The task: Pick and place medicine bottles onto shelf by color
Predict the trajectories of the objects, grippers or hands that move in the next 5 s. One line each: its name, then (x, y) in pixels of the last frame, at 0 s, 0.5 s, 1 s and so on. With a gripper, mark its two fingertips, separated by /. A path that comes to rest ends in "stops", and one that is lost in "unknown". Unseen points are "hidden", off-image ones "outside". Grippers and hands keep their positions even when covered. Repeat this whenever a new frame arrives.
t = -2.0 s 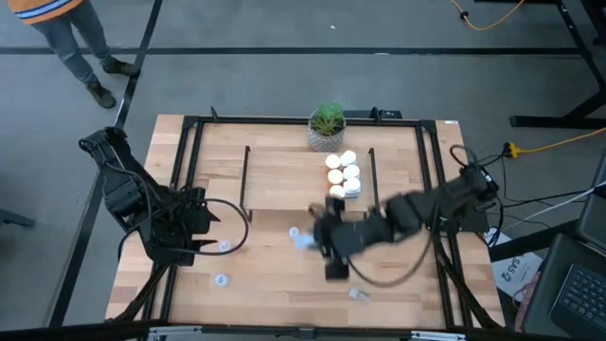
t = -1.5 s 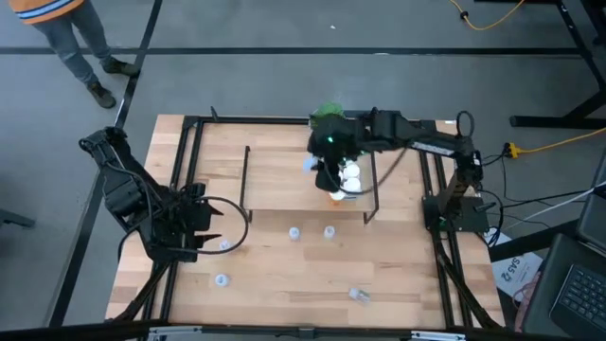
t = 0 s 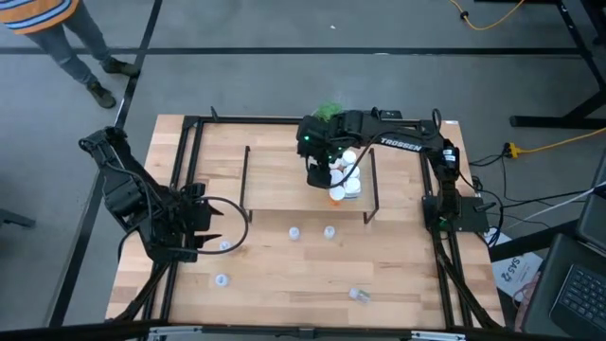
robot's right gripper: (312, 172)/(315, 158) (313, 219)/(311, 207) (323, 268)/(325, 253) (318, 269)/(329, 255) (317, 255)/(330, 246) (332, 264)/(342, 250) (332, 258)/(344, 248) (323, 241)/(337, 234) (323, 238)/(335, 230) (321, 235)/(334, 226) (322, 234)/(330, 228)

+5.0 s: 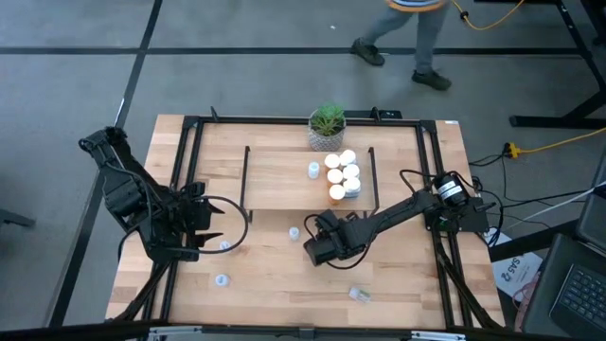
small clear bottle with white cap: hidden hidden (299, 246) hidden hidden hidden hidden hidden hidden (312, 185) (312, 185)
robot's right gripper: (322, 234)/(330, 228) (315, 252)/(321, 246) (290, 239)/(292, 228) (305, 186)/(309, 177) (313, 189)/(317, 180) (310, 186)/(315, 176) (309, 184)/(315, 171) (303, 228)/(305, 215) (292, 270)/(293, 256) (286, 262)/(291, 246) (284, 257)/(287, 243)

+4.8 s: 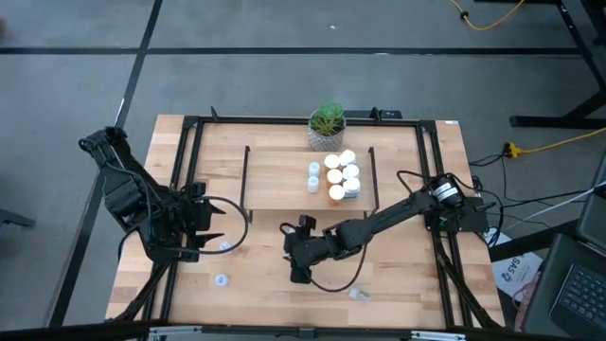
robot's right gripper: (285, 257)/(287, 241) (286, 257)/(287, 243) (291, 264)/(293, 250) (290, 262)/(291, 242) (293, 249)/(296, 230) (292, 242)/(296, 223) (291, 243)/(295, 225) (291, 244)/(294, 232) (289, 251)/(291, 242) (313, 215)/(316, 204) (334, 186)/(339, 176)

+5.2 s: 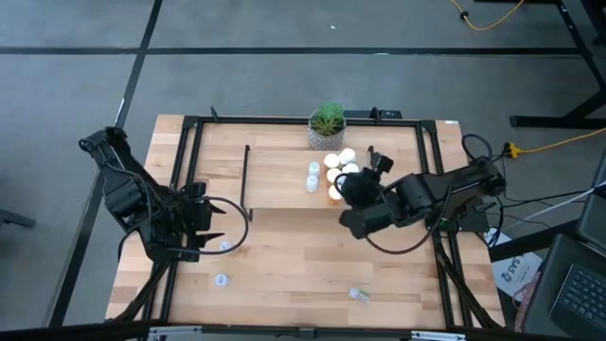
robot's right gripper: (345, 185)/(350, 175) (313, 208)/(315, 197) (315, 200)/(317, 191) (313, 200)/(315, 191) (311, 200)/(315, 187) (303, 189)/(307, 175) (298, 184)/(300, 175) (301, 182)/(303, 176) (303, 182)/(304, 176) (301, 198)/(302, 192) (306, 195)/(307, 189)

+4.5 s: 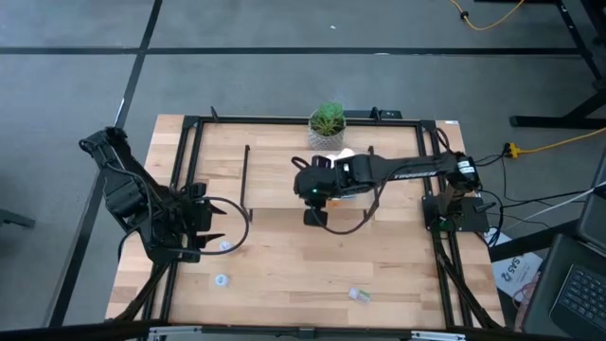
robot's right gripper: (301, 198)/(302, 192) (306, 195)/(307, 189) (304, 185)/(306, 180) (340, 220)/(341, 214) (359, 281)/(360, 275) (372, 291)/(375, 285) (357, 305)/(363, 290) (354, 303)/(359, 289) (355, 299)/(360, 285) (351, 293)/(355, 284) (312, 266)/(318, 256)

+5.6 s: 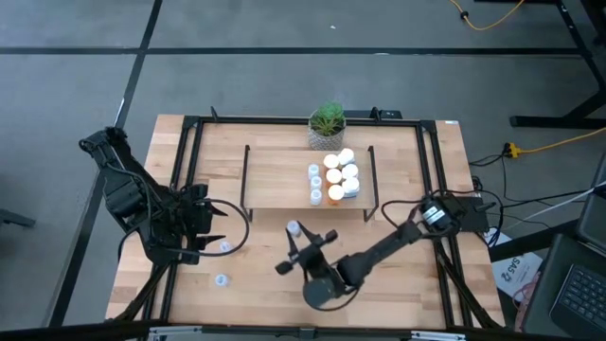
small clear bottle with white cap: (294, 229) (287, 214) (284, 207) (283, 202) stops
robot's right gripper: (288, 228)/(297, 222) (278, 213)/(288, 208) (280, 204)/(291, 200) (273, 199)/(286, 194) (274, 194)/(287, 190) (275, 191)/(288, 186) (269, 185)/(283, 180) (267, 208)/(278, 198) (292, 219)/(299, 209) (357, 202)/(359, 183) (334, 242)/(334, 224)

